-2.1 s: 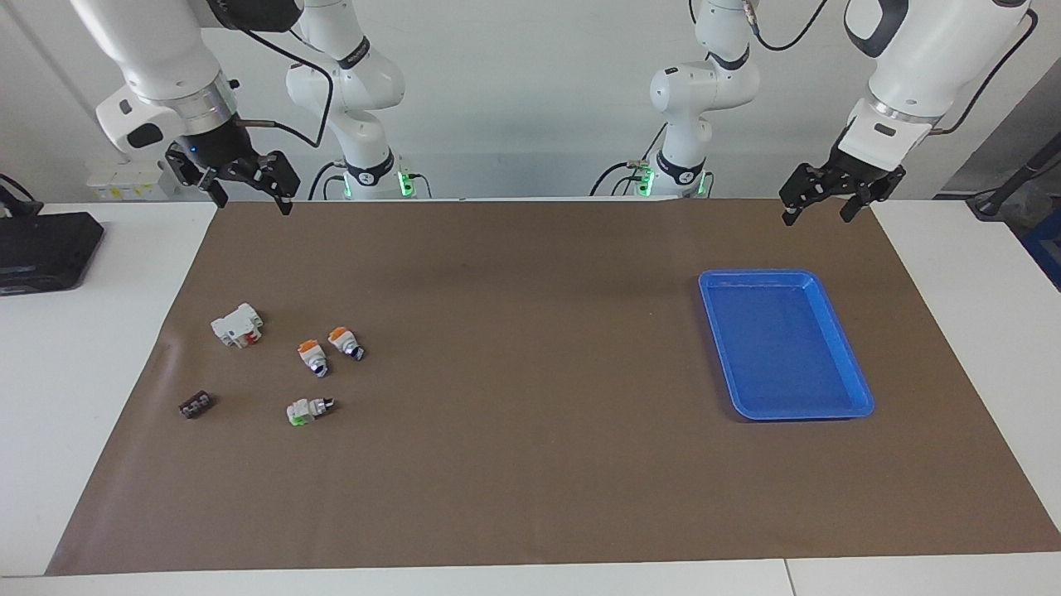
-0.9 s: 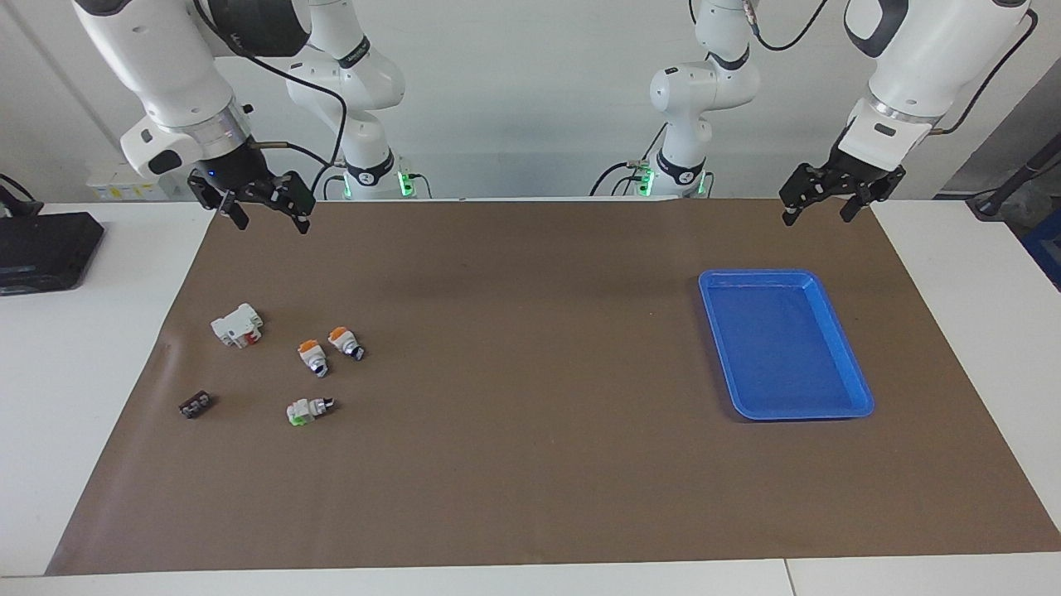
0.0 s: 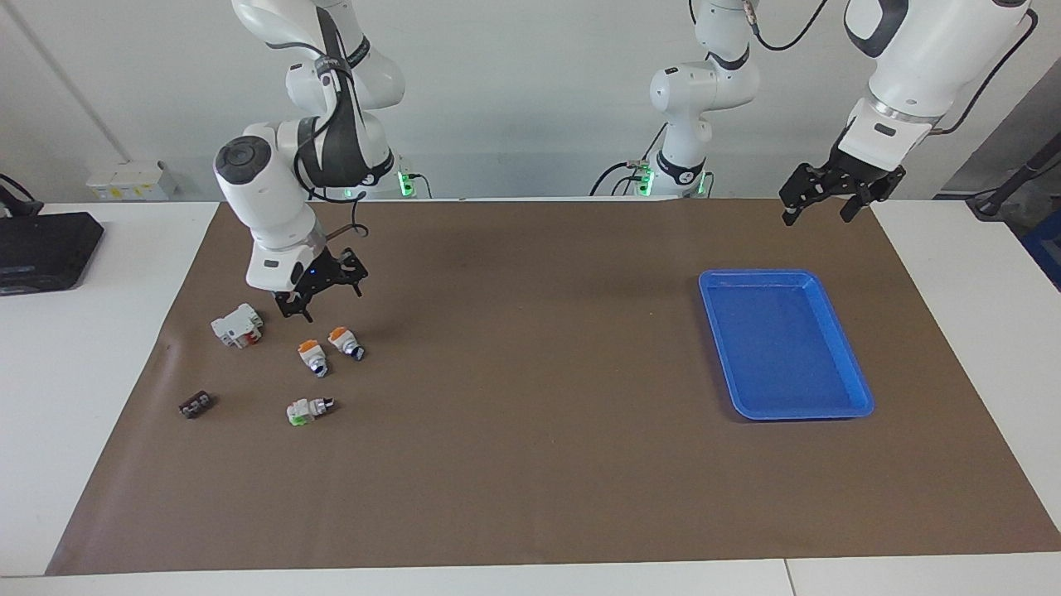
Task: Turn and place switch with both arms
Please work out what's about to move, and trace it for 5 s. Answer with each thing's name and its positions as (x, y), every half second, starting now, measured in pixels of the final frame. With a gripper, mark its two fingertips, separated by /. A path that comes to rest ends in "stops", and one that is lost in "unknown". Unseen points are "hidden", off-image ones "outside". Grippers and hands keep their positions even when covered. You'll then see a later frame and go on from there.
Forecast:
white switch with orange ring and black knob: (347, 343) (347, 343) (347, 343) (348, 342) (356, 338) (389, 326) (512, 277) (574, 235) (597, 221) stops
robot's left gripper: (791, 220)/(845, 216) (791, 220)/(845, 216) (791, 220)/(845, 216) (791, 220)/(845, 216) (791, 220)/(845, 216) (780, 217)/(836, 214) (779, 217)/(834, 214) (730, 205)/(769, 213) (650, 188)/(672, 200) (628, 196)/(643, 203) (631, 211)/(642, 214)
robot's right gripper: (312, 319)/(357, 296) (335, 347)/(372, 320) (328, 358)/(362, 328) (335, 352)/(359, 328) (342, 348)/(355, 334) (381, 342)/(389, 325) (503, 295)/(506, 278) (567, 257)/(570, 241) (589, 244)/(591, 228) stops

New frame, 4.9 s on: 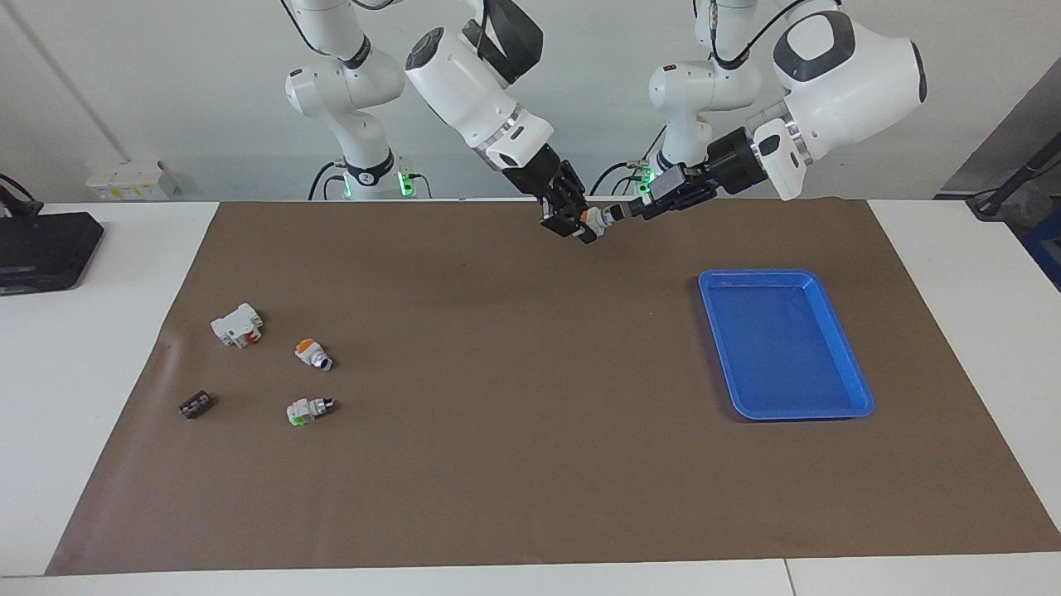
robot's left gripper: (634, 209)/(646, 213) (622, 210)/(632, 212) (620, 211)/(627, 213) (618, 215)/(624, 216) stops

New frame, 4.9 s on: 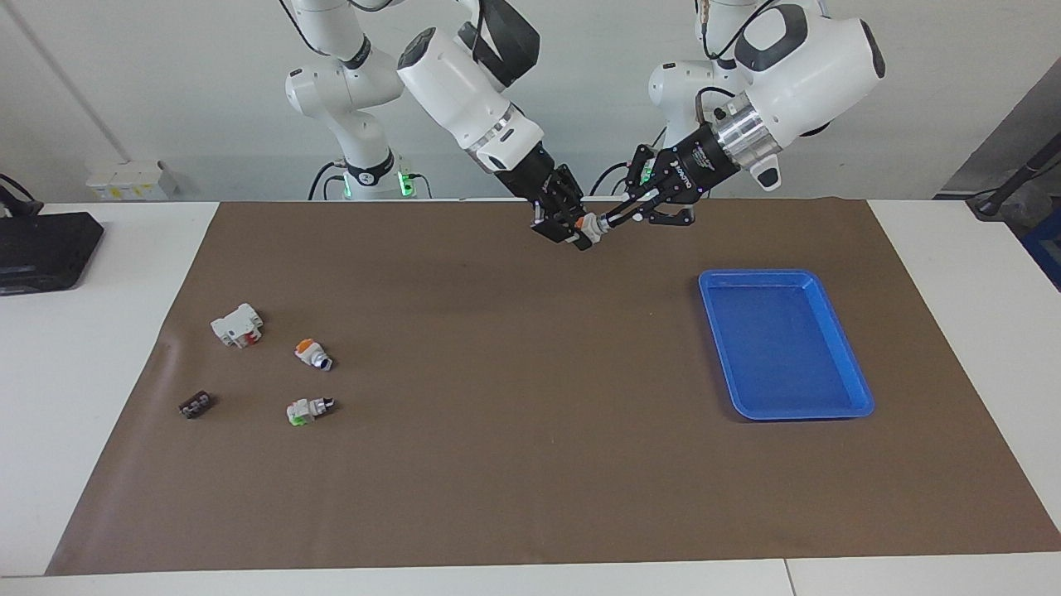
white switch with orange ring and black knob: (595, 225) (606, 248) (633, 275) (725, 293) (798, 290) stops
robot's left gripper: (620, 221)/(616, 216) (631, 234)/(627, 229) (652, 260)/(648, 255) (733, 280)/(730, 276) (839, 275)/(838, 272) (815, 287)/(817, 284) (815, 285)/(818, 283) (811, 286)/(834, 276) (785, 285)/(819, 280) (759, 264)/(798, 263) (770, 213)/(812, 212)
robot's right gripper: (588, 247)/(596, 226) (582, 242)/(597, 204) (497, 273)/(523, 230) (387, 303)/(423, 262) (299, 306)/(356, 281) (256, 254)/(320, 246) (213, 216)/(274, 219) (215, 216)/(273, 219) (204, 218)/(263, 223) (222, 218)/(281, 221) (218, 215)/(279, 219)

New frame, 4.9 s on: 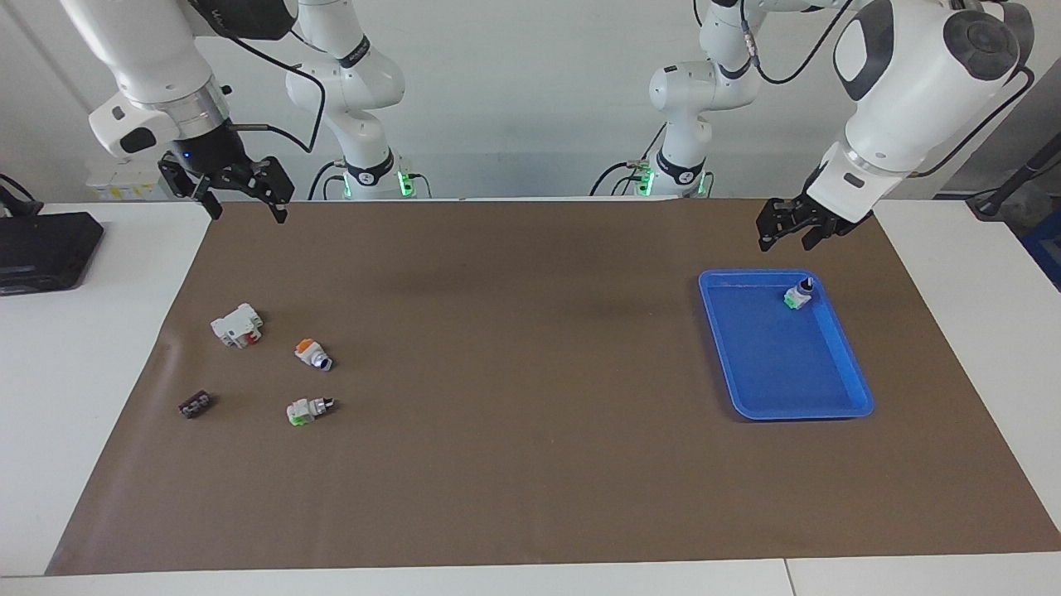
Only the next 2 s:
robot's left gripper: (770, 225)/(811, 224) (739, 185)/(792, 184) (752, 216)/(809, 213) (785, 219)/(840, 218) (777, 223)/(832, 220)

